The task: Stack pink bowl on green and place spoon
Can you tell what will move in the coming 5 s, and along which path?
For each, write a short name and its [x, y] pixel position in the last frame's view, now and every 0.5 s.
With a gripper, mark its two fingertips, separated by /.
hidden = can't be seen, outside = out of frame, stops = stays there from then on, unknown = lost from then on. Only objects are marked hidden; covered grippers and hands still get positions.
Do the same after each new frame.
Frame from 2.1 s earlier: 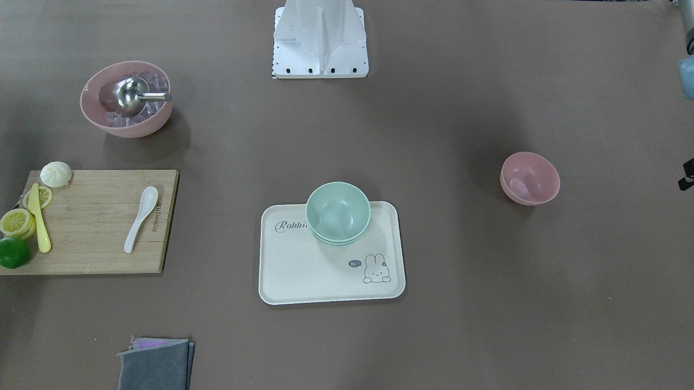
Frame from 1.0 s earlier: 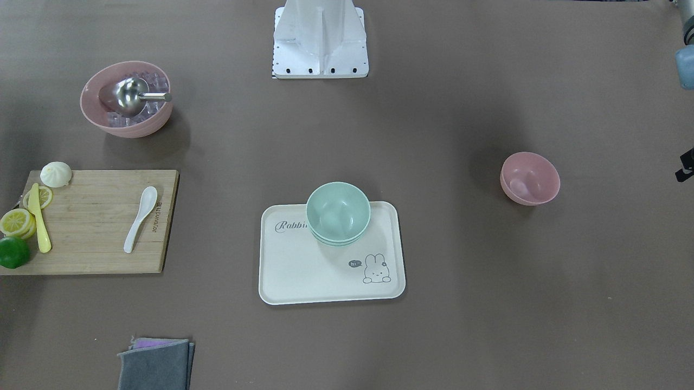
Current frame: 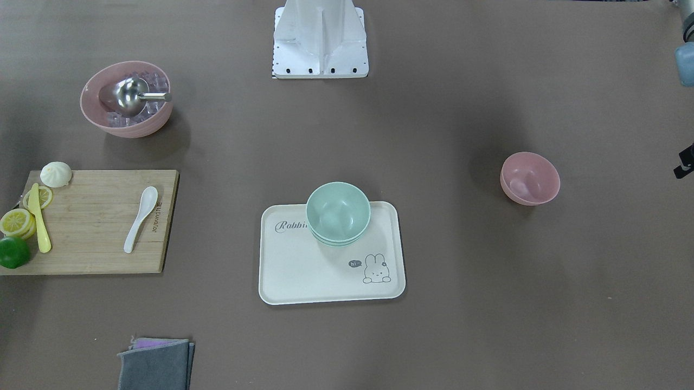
small pink bowl: [530, 179] [530, 179] [530, 179] [530, 179] [530, 179] [530, 179] [522, 177] [483, 178] [413, 186] [382, 191] [362, 196]
robot's left gripper: outside/[679, 174] outside/[679, 172] outside/[675, 171] [658, 185]/[619, 182] [587, 190]/[552, 189] [576, 183]/[547, 180] [556, 180]/[548, 179] [514, 178]/[512, 177] [446, 189]/[444, 188] [396, 199]/[394, 199] [382, 204]/[380, 203]
robot's right gripper: outside outside outside [7, 222]/outside [50, 216]/[4, 219] [74, 218]/[30, 221] [76, 220]/[32, 222] [92, 221]/[49, 223] [138, 217]/[98, 215] [159, 213]/[121, 212] [167, 224]/[132, 221]

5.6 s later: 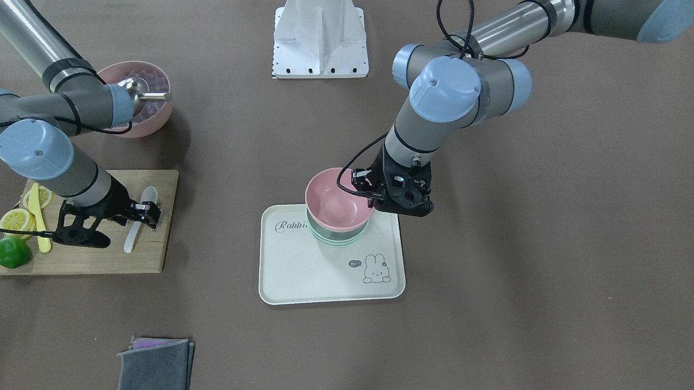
white soup spoon: [142, 216] [146, 220] [175, 221] [247, 214] [320, 207] [326, 210] [325, 215] stops
robot's left gripper: [372, 200]/[370, 200] [390, 223]/[362, 216] [475, 210]/[437, 198] [569, 191]/[533, 177] [585, 186]/[549, 172] [586, 189]/[550, 176] [598, 191]/[562, 179] [652, 190]/[612, 176] outside/[688, 162] outside outside
robot's right gripper: [163, 226]/[140, 223] [156, 228]/[153, 228] [179, 237]/[176, 237] [273, 224]/[270, 223] [332, 220]/[329, 219] [313, 234]/[289, 228] [193, 249]/[157, 241] [37, 257]/[1, 253] outside outside outside

